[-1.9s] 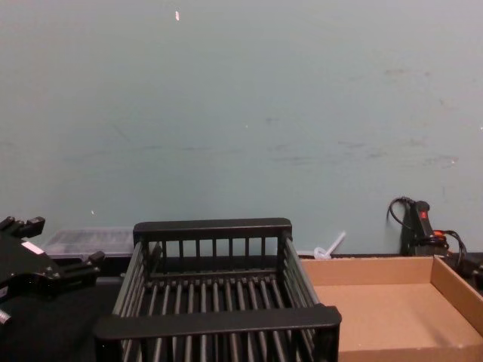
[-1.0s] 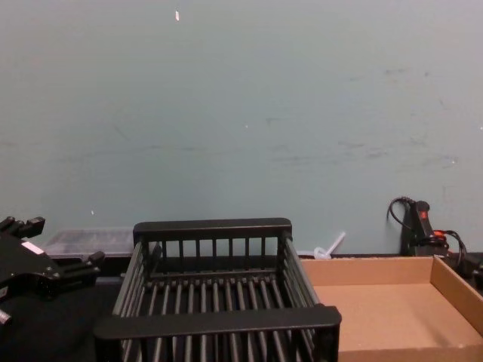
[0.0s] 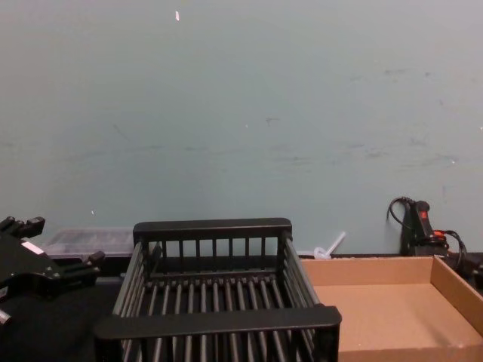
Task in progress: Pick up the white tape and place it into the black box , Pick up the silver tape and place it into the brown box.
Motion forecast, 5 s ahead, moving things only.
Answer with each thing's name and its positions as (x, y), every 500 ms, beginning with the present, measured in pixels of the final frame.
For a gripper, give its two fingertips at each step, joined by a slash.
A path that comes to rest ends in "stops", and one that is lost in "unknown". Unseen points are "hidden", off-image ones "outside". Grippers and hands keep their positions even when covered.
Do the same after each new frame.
robot's right gripper: (469, 255)/outside (467, 254)/outside (465, 268)/outside (462, 326)/outside outside outside outside outside outside outside outside

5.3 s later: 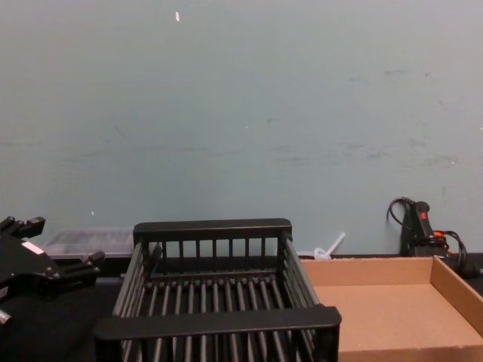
silver tape roll: hidden hidden (451, 354) (433, 326) (412, 292) (390, 258) (377, 263) (379, 293) (379, 299) stops
robot's right gripper: outside outside (465, 352)/(473, 346) (451, 263)/(459, 258) (424, 219)/(432, 216) (400, 227)/(408, 225) (385, 244)/(393, 242) (382, 245)/(394, 241) (370, 248)/(404, 237) (364, 250)/(410, 236) (368, 250)/(414, 236)

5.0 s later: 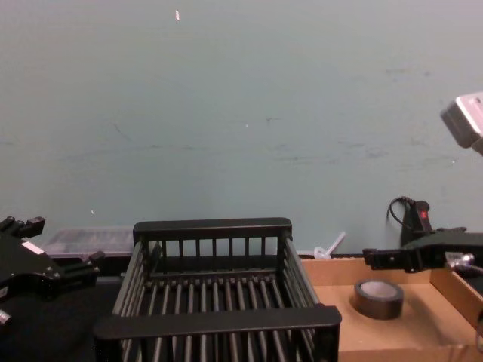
robot's right gripper: (368, 250)/(414, 236) (387, 251)/(433, 233) (407, 298)/(451, 267) outside/(400, 336) outside outside outside outside stops

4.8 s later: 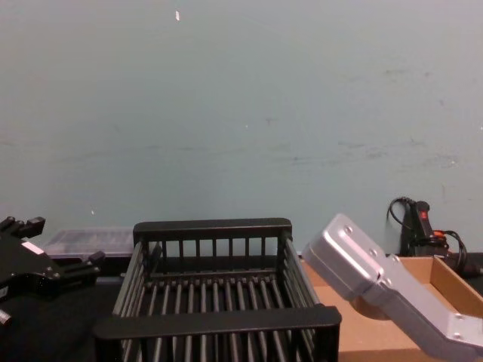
white tape roll: hidden hidden hidden hidden hidden (255, 351) (272, 265) (261, 233) (245, 239) (237, 255) (237, 282)
robot's right gripper: outside outside outside outside outside (271, 313)/(275, 307) (289, 230)/(294, 227) (284, 204)/(290, 203) (265, 215)/(270, 214) (259, 232)/(264, 231) (253, 232)/(267, 228)

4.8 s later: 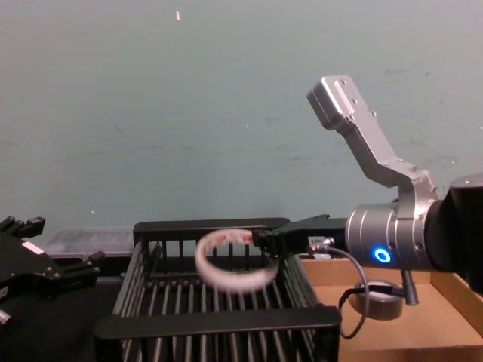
white tape roll: (237, 260) (237, 314) stops
robot's right gripper: (258, 232)/(265, 230) (245, 234)/(273, 226) (236, 237)/(282, 224) (236, 236)/(282, 223) (257, 207)/(305, 192) (345, 187)/(395, 177) (405, 212)/(460, 197) (410, 240)/(465, 222) (409, 248)/(463, 229) stops

